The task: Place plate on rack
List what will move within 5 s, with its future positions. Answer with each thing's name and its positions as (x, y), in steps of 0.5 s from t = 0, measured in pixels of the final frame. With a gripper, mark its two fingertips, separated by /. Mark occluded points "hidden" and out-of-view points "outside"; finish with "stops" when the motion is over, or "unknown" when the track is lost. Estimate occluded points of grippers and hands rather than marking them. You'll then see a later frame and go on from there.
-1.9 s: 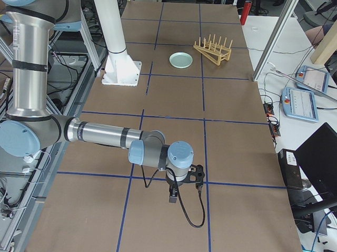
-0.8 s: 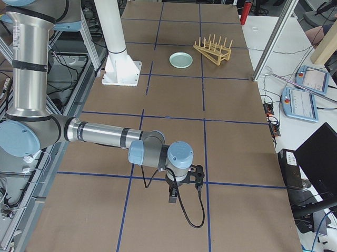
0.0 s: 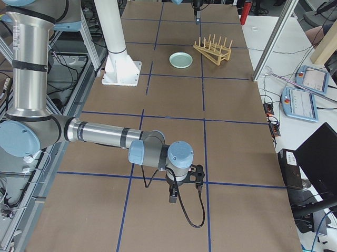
pale green plate: (181, 60) (181, 60) (181, 60) (181, 60) (181, 60) (180, 60) (186, 54) (199, 43) (214, 31) (226, 22) (226, 26)
robot's left gripper: (195, 23)/(196, 27) (190, 49)/(192, 54) (185, 61)/(186, 68) (181, 64)/(182, 70) (180, 66)/(180, 71) (179, 68)/(179, 70) (185, 61)/(186, 62) (206, 37)/(207, 37) (221, 17)/(221, 17) (229, 14)/(229, 14) (231, 18)/(231, 18)

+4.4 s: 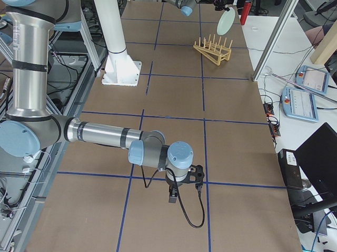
pale green plate: (226, 21) (226, 25) (226, 29) (226, 33) (225, 36) (224, 38) (224, 41) stops
robot's left gripper: (228, 14)/(228, 14) (231, 17)/(231, 17) (229, 23)/(229, 22) (228, 27)/(228, 26) (226, 30)/(226, 30) (225, 33)/(225, 33) (224, 35)/(226, 33) (223, 28)/(227, 23) (216, 17)/(219, 18) outside/(205, 4) outside/(191, 1)

